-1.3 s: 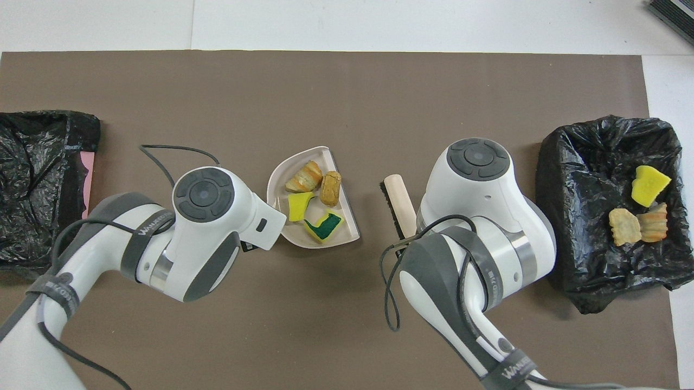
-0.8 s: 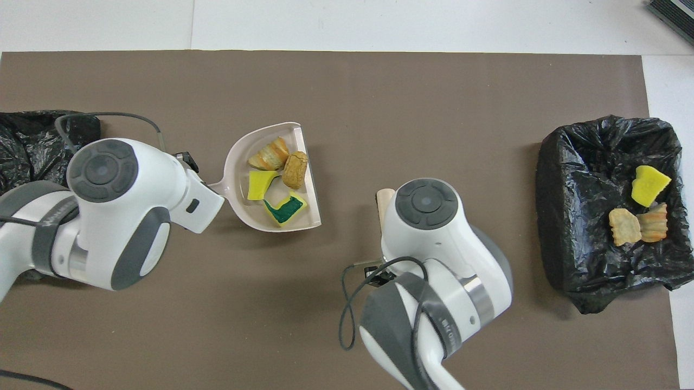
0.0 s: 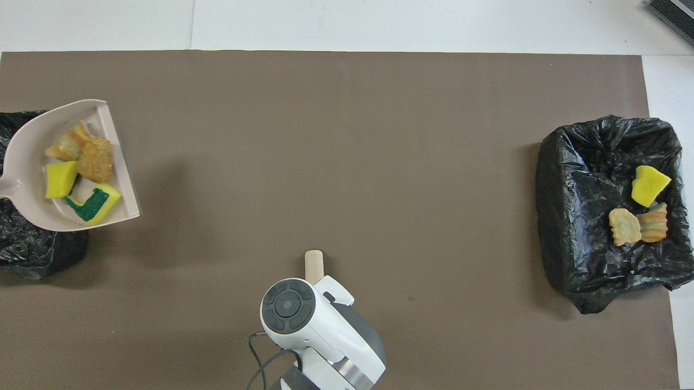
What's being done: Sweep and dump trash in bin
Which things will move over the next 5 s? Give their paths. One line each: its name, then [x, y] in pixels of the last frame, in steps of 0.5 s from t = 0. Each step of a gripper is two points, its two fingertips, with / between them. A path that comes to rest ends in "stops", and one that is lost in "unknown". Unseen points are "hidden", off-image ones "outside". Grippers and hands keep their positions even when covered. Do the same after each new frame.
beige dustpan: [56, 168] [5, 180] hidden hidden hidden hidden [2, 147] [97, 123] [204, 113] [286, 120] [317, 128]
beige hand brush: [316, 324] [325, 316] stops
yellow sponge piece: [61, 179] [0, 190] hidden hidden hidden [7, 219] [7, 219] [7, 219] hidden [7, 219] [7, 219]
green and yellow sponge piece: [93, 204] [28, 218] hidden hidden hidden hidden hidden hidden hidden hidden hidden
golden brown nugget: [95, 159] [27, 172] hidden hidden [38, 195] [47, 197] [47, 197] [47, 197] hidden [47, 197] [47, 197]
striped pastry piece: [68, 143] [2, 152] hidden hidden hidden [0, 170] hidden [0, 170] hidden [0, 170] [0, 170]
robot's left gripper: outside outside outside outside outside outside outside [64, 164]/[50, 151] [180, 167]/[165, 160] [291, 172]/[276, 170] [320, 174]/[306, 172]
robot's right gripper: [325, 341]/[313, 342] [344, 315]/[301, 315] [397, 258]/[350, 255] [462, 216]/[414, 217] [535, 181]/[485, 185] [602, 173]/[549, 176] [665, 171]/[605, 171] [684, 178]/[620, 178] stops

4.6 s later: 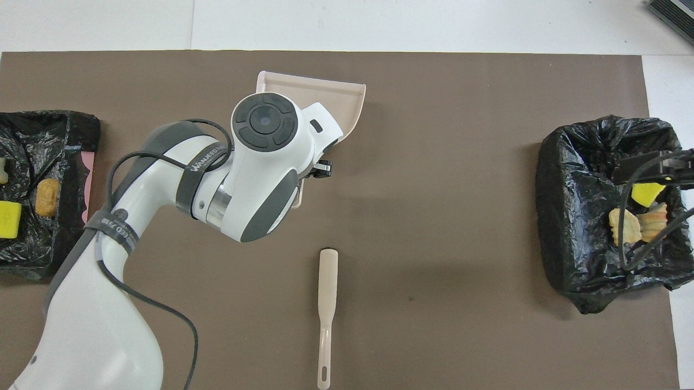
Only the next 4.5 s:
beige dustpan: [308, 122] [321, 130] [330, 141] stops
robot's left gripper: [307, 171]/[292, 169] [325, 175]/[310, 175] [335, 184]/[321, 184] [336, 187]/[314, 186] [302, 176]/[264, 176] [203, 171]/[151, 167] [125, 164]/[65, 157] [68, 165]/[2, 160] [69, 173]/[2, 170] [63, 186]/outside

